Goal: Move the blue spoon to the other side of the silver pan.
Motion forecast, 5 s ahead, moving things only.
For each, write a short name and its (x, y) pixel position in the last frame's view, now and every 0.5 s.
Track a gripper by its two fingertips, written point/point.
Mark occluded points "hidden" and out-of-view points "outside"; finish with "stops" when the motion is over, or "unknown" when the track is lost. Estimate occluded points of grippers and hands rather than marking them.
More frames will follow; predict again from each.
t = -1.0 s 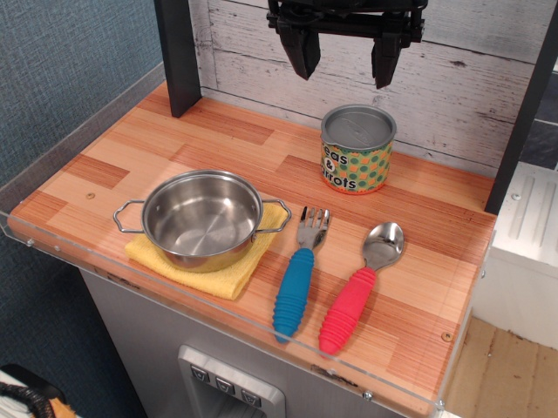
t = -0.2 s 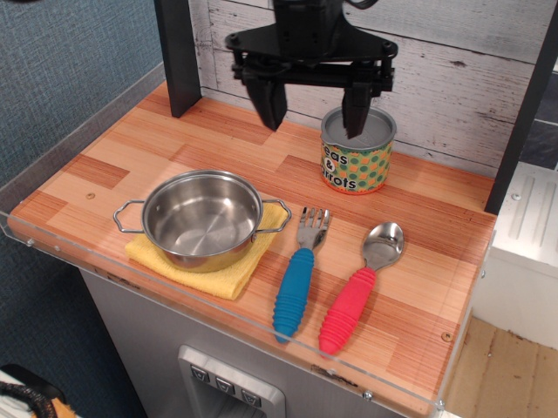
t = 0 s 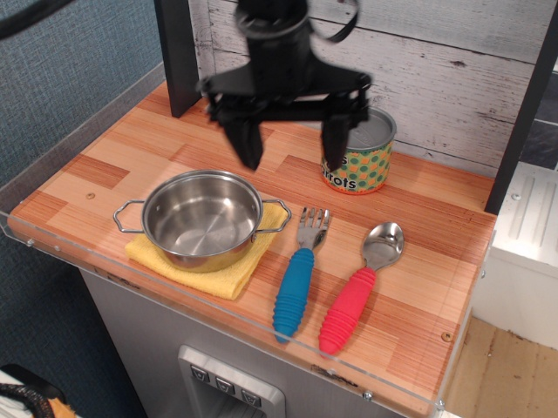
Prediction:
blue-handled fork: (299, 275) (299, 275) (299, 275) (299, 275) (299, 275) (297, 275) (286, 273) (284, 260) (290, 246) (317, 228) (282, 206)
black robot gripper: (252, 169)/(333, 170) (238, 222)/(319, 211) (250, 259)/(324, 253) (258, 275)/(330, 268) (263, 293)/(335, 286) (269, 294)/(317, 291) (264, 291)/(305, 290) (264, 277)/(302, 279) (270, 265)/(309, 266) (296, 244)/(336, 247) (261, 222)/(299, 226)

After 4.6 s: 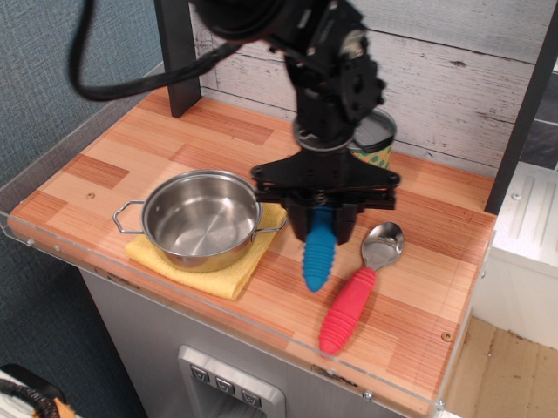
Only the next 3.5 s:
blue-handled fork: (323, 224) (272, 202) (221, 179) (152, 152) (138, 160) (128, 173) (122, 182) (119, 188)
black robot gripper: (302, 240)/(341, 243) (250, 218)/(289, 222) (199, 195)/(237, 201) (133, 164)/(166, 171) (116, 170)/(146, 179) (105, 183)/(130, 193) (99, 191)/(125, 201) (94, 196)/(123, 206)

